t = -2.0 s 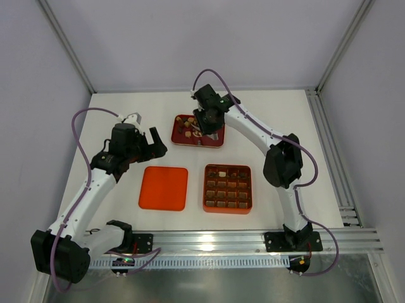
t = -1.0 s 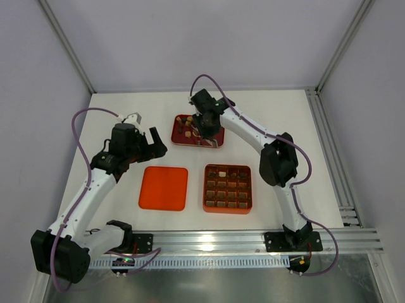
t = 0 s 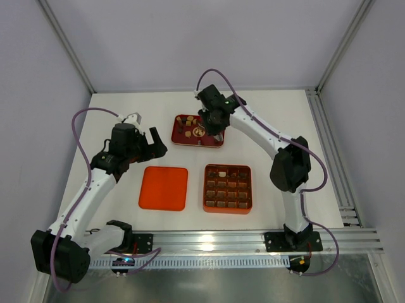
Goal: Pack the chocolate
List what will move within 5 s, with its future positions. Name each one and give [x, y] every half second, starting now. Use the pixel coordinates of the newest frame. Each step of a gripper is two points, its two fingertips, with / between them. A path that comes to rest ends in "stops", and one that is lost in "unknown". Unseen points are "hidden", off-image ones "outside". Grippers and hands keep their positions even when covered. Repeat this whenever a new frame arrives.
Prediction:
metal tongs: [210, 131] [219, 136] [225, 143] [227, 146] [227, 146] [227, 146] [226, 144] [226, 144] [227, 145] [227, 147] [227, 143]
robot's right gripper: [209, 135]/[214, 133] [219, 140]/[225, 138] [224, 146]/[231, 143] [225, 149]/[232, 146] [225, 150]/[232, 147] [225, 149]/[231, 147] stops

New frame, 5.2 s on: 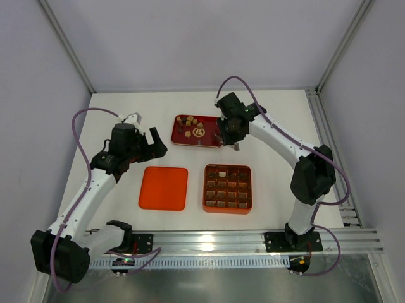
metal tongs: [227, 141] [226, 140] [225, 140] [225, 139] [225, 137] [227, 136] [233, 140] [235, 168] [233, 184] [231, 188] [229, 188]
dark chocolate piece: [215, 136] [215, 135] [215, 134] [215, 133] [216, 131] [216, 128] [219, 130] [216, 155] [212, 171] [211, 177] [211, 181]
robot's right gripper: [225, 144]/[231, 143] [225, 142]/[231, 141] [223, 140]/[230, 138] [224, 142]/[229, 140] [225, 141]/[229, 139] [226, 138]/[230, 137] [233, 144]/[238, 143] [239, 175]/[244, 174] [235, 190]/[240, 188] [232, 192]/[237, 190] [230, 192]/[237, 189]

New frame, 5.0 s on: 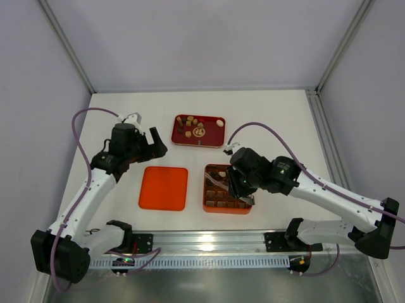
metal tongs: [229, 188] [229, 182] [216, 142] [198, 132] [193, 131] [192, 132] [192, 131] [193, 130] [200, 129] [217, 141] [240, 171]
brown chocolate piece: [181, 124] [181, 124] [181, 124] [181, 124] [181, 124] [181, 124] [181, 123] [182, 120] [187, 117] [200, 128] [219, 157]
robot's right gripper: [230, 192]/[237, 189] [230, 187]/[237, 184] [215, 145]/[222, 142] [196, 136]/[204, 133] [192, 135]/[199, 132] [191, 135]/[197, 132] [191, 135]/[196, 133] [193, 133]/[197, 131] [198, 132]/[203, 130] [222, 145]/[227, 143] [244, 178]/[248, 176]

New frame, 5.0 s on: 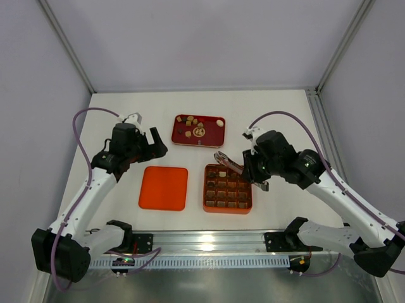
metal tongs: [240, 170] [247, 187] [249, 190] [249, 190] [242, 171] [228, 131] [227, 125] [228, 126] [228, 127] stops
brown chocolate piece: [219, 157] [223, 175] [223, 180] [222, 183] stops
robot's right gripper: [243, 176]/[248, 174] [249, 193]/[253, 191] [249, 195]/[254, 192] [248, 195]/[255, 192] [242, 176]/[249, 172] [226, 133]/[233, 131] [226, 127]/[233, 125] [226, 130]/[232, 128] stops

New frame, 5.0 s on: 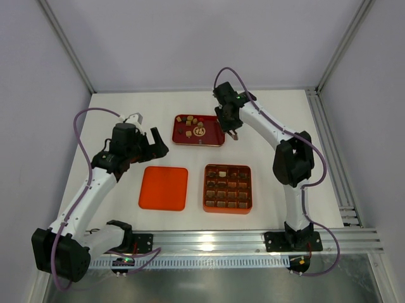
metal tongs: [227, 129] [225, 130] [225, 129] [224, 129] [223, 129] [223, 129] [223, 130] [224, 130] [225, 130] [228, 132] [234, 136]
robot's right gripper: [226, 132]/[232, 130] [223, 134]/[229, 132] [223, 134]/[230, 131] [223, 134]/[229, 132] [223, 134]/[230, 132] [222, 134]/[229, 132] [223, 135]/[230, 133] [224, 135]/[229, 133] [225, 132]/[231, 131] [228, 135]/[233, 134] [234, 139]/[240, 138]

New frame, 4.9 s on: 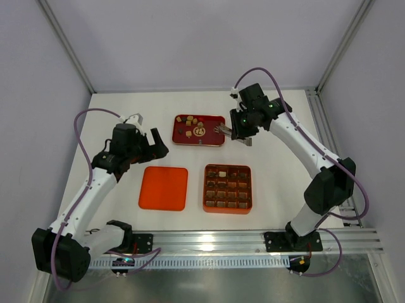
metal tongs: [233, 134] [238, 140] [248, 160] [252, 170] [255, 181] [258, 191] [260, 176] [262, 160] [266, 140] [272, 130] [273, 129]
white oval chocolate: [220, 129] [223, 133] [230, 150] [232, 161] [234, 171] [236, 181] [235, 182] stops
robot's right gripper: [233, 138]/[239, 137] [239, 144]/[244, 143] [250, 166]/[256, 165] [258, 182]/[264, 182] [260, 193]/[266, 192] [259, 196]/[265, 195] [256, 195]/[263, 194] [257, 182]/[265, 181] [266, 141]/[276, 143] [270, 134]/[279, 136] [270, 133]/[279, 135]

